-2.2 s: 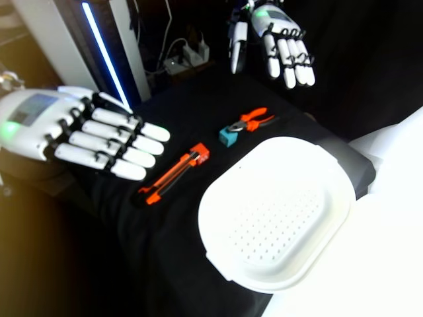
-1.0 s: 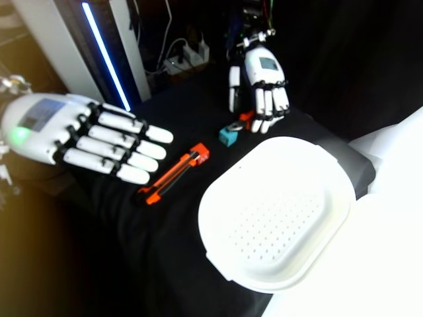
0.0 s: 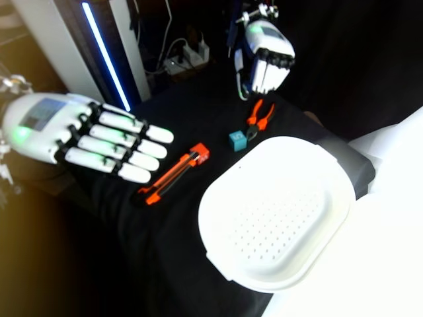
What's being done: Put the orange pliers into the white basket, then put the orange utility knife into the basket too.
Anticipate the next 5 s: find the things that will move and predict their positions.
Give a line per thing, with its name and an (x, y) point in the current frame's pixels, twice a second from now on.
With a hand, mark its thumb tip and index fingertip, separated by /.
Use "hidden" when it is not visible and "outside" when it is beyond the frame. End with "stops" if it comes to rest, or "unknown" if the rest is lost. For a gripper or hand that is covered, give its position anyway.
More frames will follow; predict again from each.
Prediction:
orange pliers: (259, 120) (259, 120) (259, 120) (259, 120) (259, 120) (258, 117) (253, 104) (253, 96) (272, 110) (280, 140) (280, 168)
left robot hand: (134, 119)/(172, 138) (136, 120)/(174, 138) (138, 121)/(175, 139) (140, 122)/(176, 139) (141, 122)/(178, 138) (141, 124)/(177, 139) (141, 124)/(177, 140) (141, 124)/(177, 140) (141, 122)/(179, 137) (142, 125)/(180, 139) (147, 133)/(185, 148)
right robot hand: (244, 99)/(252, 92) (245, 99)/(251, 92) (245, 100)/(251, 93) (241, 101)/(253, 100) (230, 106)/(264, 125) (234, 113)/(264, 131) (236, 110)/(256, 115) (241, 111)/(254, 105) (258, 127)/(276, 124) (264, 153)/(286, 162) (265, 158)/(291, 177)

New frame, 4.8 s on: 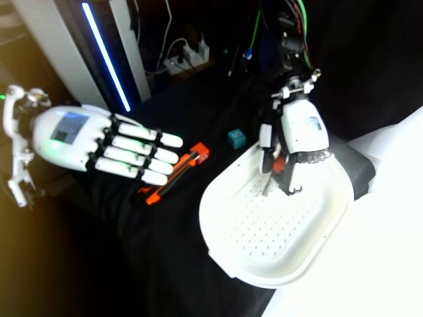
orange pliers: (280, 165) (281, 172) (281, 179) (278, 181) (271, 175) (272, 176) (268, 176) (258, 173) stops
orange utility knife: (167, 179) (167, 179) (167, 179) (158, 181) (157, 162) (160, 155) (154, 148) (141, 144) (143, 145) (157, 166) (186, 185)
red number cube: (200, 153) (200, 153) (200, 153) (195, 152) (215, 130) (224, 123) (223, 122) (219, 122) (219, 122) (217, 124) hidden
white basket: (276, 211) (276, 211) (276, 210) (273, 209) (263, 201) (265, 204) (262, 204) (251, 199) stops
black tablecloth: (215, 188) (215, 188) (215, 188) (212, 187) (209, 182) (211, 183) (209, 182) (204, 180) stops
left robot hand: (143, 128)/(182, 143) (153, 141)/(189, 155) (163, 153)/(197, 168) (163, 166)/(186, 177) (162, 147)/(177, 165) (165, 142)/(178, 161) (156, 138)/(168, 155) (139, 137)/(150, 153) (140, 137)/(151, 153) (156, 160)/(168, 176) (183, 142)/(209, 152)
right robot hand: (264, 172)/(288, 192) (266, 137)/(296, 153) (267, 102)/(305, 115) (267, 86)/(308, 95) (266, 84)/(307, 93) stops

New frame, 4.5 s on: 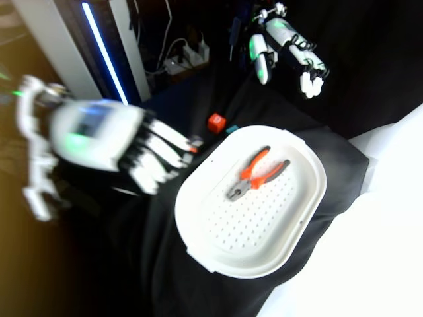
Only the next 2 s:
orange utility knife: (157, 166) (186, 185) (214, 204) (219, 208) (219, 208)
left robot hand: (156, 160)/(168, 176) (183, 142)/(209, 152) (209, 124)/(250, 127) (144, 119)/(180, 132) (107, 103)/(120, 80)
right robot hand: (263, 83)/(305, 92) (265, 82)/(305, 92) (266, 81)/(306, 91) (258, 82)/(298, 92) (261, 64)/(311, 55)

